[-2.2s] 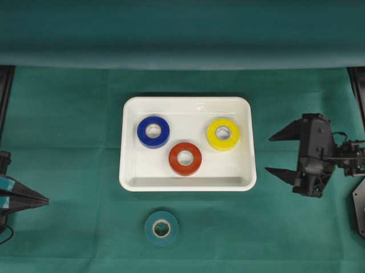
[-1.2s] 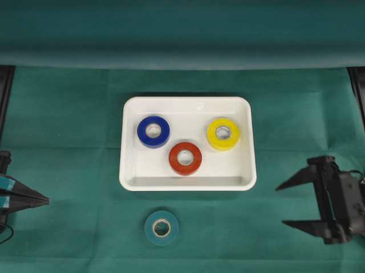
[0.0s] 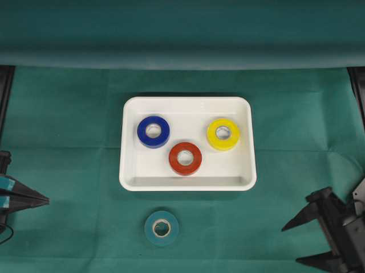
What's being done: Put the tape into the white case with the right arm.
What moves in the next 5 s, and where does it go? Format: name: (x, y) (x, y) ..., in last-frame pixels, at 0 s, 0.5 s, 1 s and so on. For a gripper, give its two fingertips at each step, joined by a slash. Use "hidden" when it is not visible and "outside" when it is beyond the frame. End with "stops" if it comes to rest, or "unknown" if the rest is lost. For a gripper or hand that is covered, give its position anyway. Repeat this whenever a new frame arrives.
black tape roll: hidden hidden hidden hidden hidden hidden hidden hidden (231, 245) (229, 193) (227, 162)
right gripper: (282, 230)/(296, 260) (255, 257)/(271, 272) (237, 272)/(255, 272) (236, 272)/(253, 272) (236, 272)/(252, 272) (238, 272)/(249, 272) (239, 272)/(244, 272) (233, 270)/(238, 272) (230, 248)/(232, 260) (230, 191)/(231, 202) (230, 153)/(230, 167)

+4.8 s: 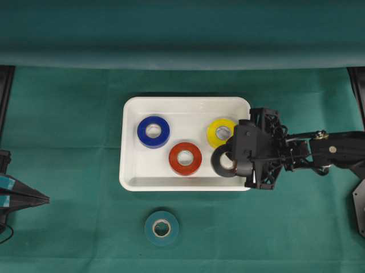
right gripper: (230, 157)/(230, 167) (230, 148)/(229, 167) (230, 139)/(228, 166) (250, 142)/(248, 171) (281, 150)/(278, 180) (284, 163)/(285, 195) (285, 206)/(295, 237) (287, 212)/(299, 243) (258, 229)/(270, 257) (205, 254)/(217, 272) (171, 268)/(181, 272)

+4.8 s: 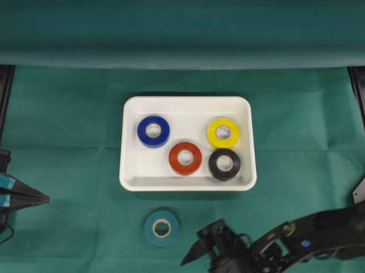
white tape roll: hidden hidden hidden hidden hidden hidden hidden hidden (156, 203) (157, 174) (156, 161)
right gripper: (181, 264)/(192, 272) (159, 272)/(169, 272) (161, 272)/(172, 272) (159, 272)/(169, 272) (161, 272)/(167, 272) (161, 272)/(165, 272) (159, 272)/(162, 272) (156, 240)/(159, 245) (154, 207)/(156, 218) (155, 169)/(156, 181) (155, 155)/(156, 166)

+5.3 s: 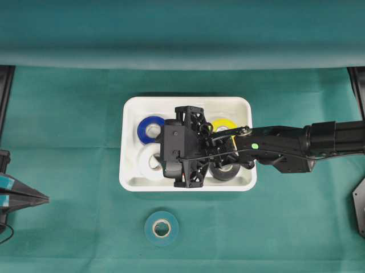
right gripper: (154, 156)/(156, 167) (160, 138)/(160, 165) (201, 137)/(200, 167) (251, 145)/(249, 175) (275, 157)/(275, 187) (279, 175)/(282, 206) (268, 196)/(275, 228) (236, 200)/(243, 232) (204, 207)/(210, 239) (168, 219)/(175, 252) (157, 225)/(165, 256)

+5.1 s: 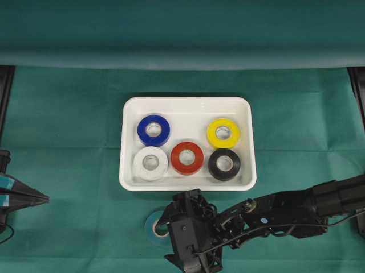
teal tape roll: (161, 228) (161, 228) (161, 228) (155, 227) (157, 221) (170, 177) (184, 133) (186, 127) (186, 131) stops
right gripper: (157, 225)/(164, 257) (157, 228)/(163, 254) (158, 232)/(162, 248) (153, 232)/(157, 246) (155, 226)/(158, 241) (167, 181)/(169, 195) (182, 137)/(182, 150) (185, 129)/(186, 143) (186, 130)/(186, 146) (214, 119)/(211, 148) (259, 130)/(254, 159)

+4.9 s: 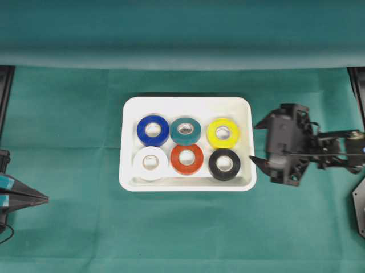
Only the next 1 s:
right gripper: (254, 127)/(249, 156) (285, 142)/(280, 172) (287, 157)/(286, 187)

